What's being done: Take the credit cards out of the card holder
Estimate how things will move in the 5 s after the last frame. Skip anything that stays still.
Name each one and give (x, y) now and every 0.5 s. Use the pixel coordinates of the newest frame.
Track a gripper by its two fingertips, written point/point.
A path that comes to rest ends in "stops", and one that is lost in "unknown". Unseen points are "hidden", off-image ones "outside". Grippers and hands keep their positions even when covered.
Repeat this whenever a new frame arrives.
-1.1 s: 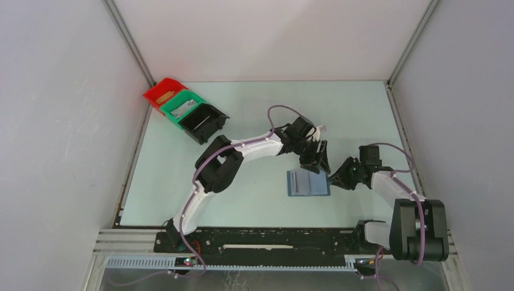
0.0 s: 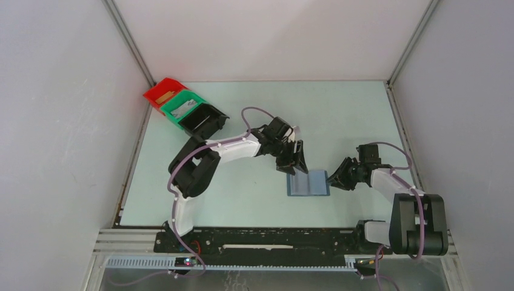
robot's left gripper: (296, 174)/(307, 172) (293, 176)/(305, 175) (293, 177)/(305, 175) (300, 176)/(312, 175) (308, 178)/(319, 176) (312, 178)/(323, 175) (316, 183)/(325, 177) (309, 167)/(315, 155) (283, 174)/(299, 171) (283, 177)/(299, 175) (287, 175)/(303, 173)
robot's right gripper: (328, 181)/(331, 184) (327, 180)/(331, 183) (327, 179)/(331, 183) (327, 179)/(331, 182) (326, 180)/(330, 183) (318, 189)/(322, 193) (327, 178)/(331, 183) (323, 177)/(328, 182) (321, 180)/(326, 185) stops

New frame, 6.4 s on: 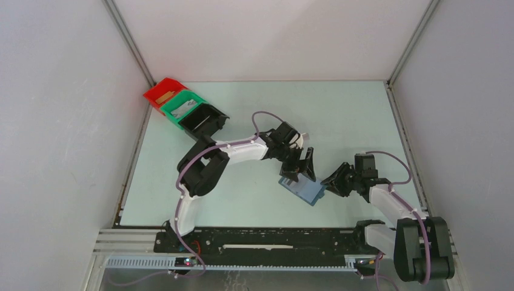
robot's left gripper: (299, 181)/(315, 180) (308, 182)/(323, 179) (309, 186)/(323, 182) (293, 171)/(309, 168) (289, 174)/(305, 172) (291, 175)/(306, 174) (294, 181)/(310, 180) (297, 172)/(313, 172) (305, 183)/(320, 181) stops
robot's right gripper: (322, 183)/(326, 187) (325, 176)/(329, 181) (320, 175)/(322, 178) (316, 183)/(318, 185) (316, 183)/(317, 185) (316, 183)/(317, 184) (317, 183)/(319, 184) (326, 185)/(328, 188) (327, 190)/(330, 193) (327, 191)/(330, 194) (322, 193)/(324, 196)

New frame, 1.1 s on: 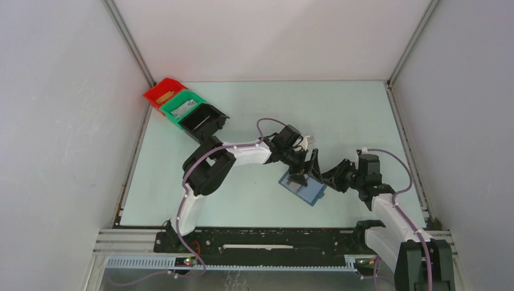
robot's left gripper: (308, 185)/(322, 182) (291, 171)/(307, 168) (290, 174)/(306, 172) (291, 176)/(307, 174) (294, 181)/(310, 180) (299, 172)/(315, 172) (305, 184)/(320, 182) (304, 181)/(319, 179) (303, 182)/(318, 179) (299, 179)/(314, 175) (299, 179)/(314, 175)
robot's right gripper: (319, 176)/(321, 178) (316, 184)/(318, 186) (316, 183)/(317, 185) (316, 183)/(317, 184) (318, 183)/(319, 185) (326, 186)/(328, 189) (327, 190)/(330, 194) (326, 190)/(329, 193) (323, 194)/(325, 197) (332, 198)/(335, 201) (322, 190)/(325, 193)

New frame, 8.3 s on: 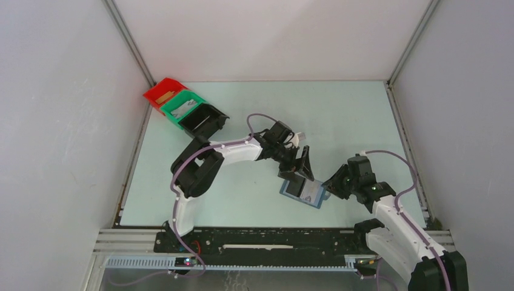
white credit card: (311, 191) (310, 191) (309, 191) (309, 191) (309, 191) (308, 191) (307, 191) (307, 191) (303, 187) (296, 181) (289, 173)
robot's left gripper: (298, 182)/(313, 180) (300, 183)/(314, 180) (300, 183)/(314, 180) (301, 183)/(314, 180) (301, 183)/(315, 181) (300, 186)/(313, 183) (300, 187)/(308, 186) (302, 187)/(306, 187) (302, 187)/(302, 187) (292, 177)/(292, 177) (285, 170)/(285, 170)
robot's right gripper: (323, 185)/(327, 188) (316, 189)/(320, 192) stops

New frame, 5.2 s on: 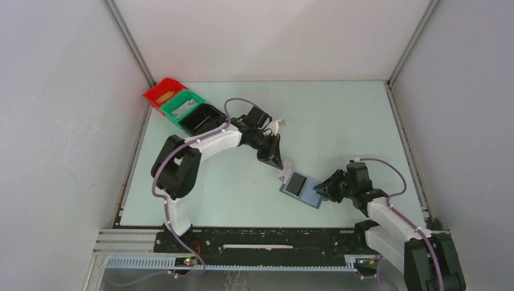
white credit card: (287, 170) (255, 143) (211, 113) (186, 94) hidden hidden hidden (185, 108) stops
robot's left gripper: (282, 168)/(282, 168) (258, 145)/(258, 145) (208, 110)/(208, 110) (181, 88)/(181, 88) (183, 94)/(183, 94) (181, 107)/(181, 107) (183, 110)/(181, 105) (181, 103)/(179, 94) (223, 82)/(229, 76) (291, 155)/(299, 154) (287, 181)/(294, 182)
robot's right gripper: (316, 188)/(318, 191) (318, 189)/(321, 192) (318, 187)/(321, 189) (317, 187)/(320, 190) (317, 186)/(319, 188) (316, 184)/(318, 187) (315, 183)/(317, 186) (316, 183)/(318, 186) (317, 182)/(320, 185) (306, 182)/(309, 184) (304, 185)/(305, 187)

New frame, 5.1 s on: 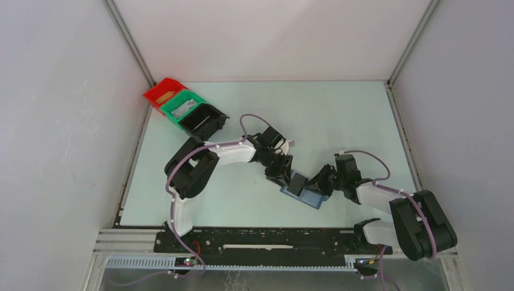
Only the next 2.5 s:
robot's left gripper: (285, 186)/(291, 186) (290, 187)/(293, 188) (289, 183)/(294, 184) (297, 177)/(302, 178) stops

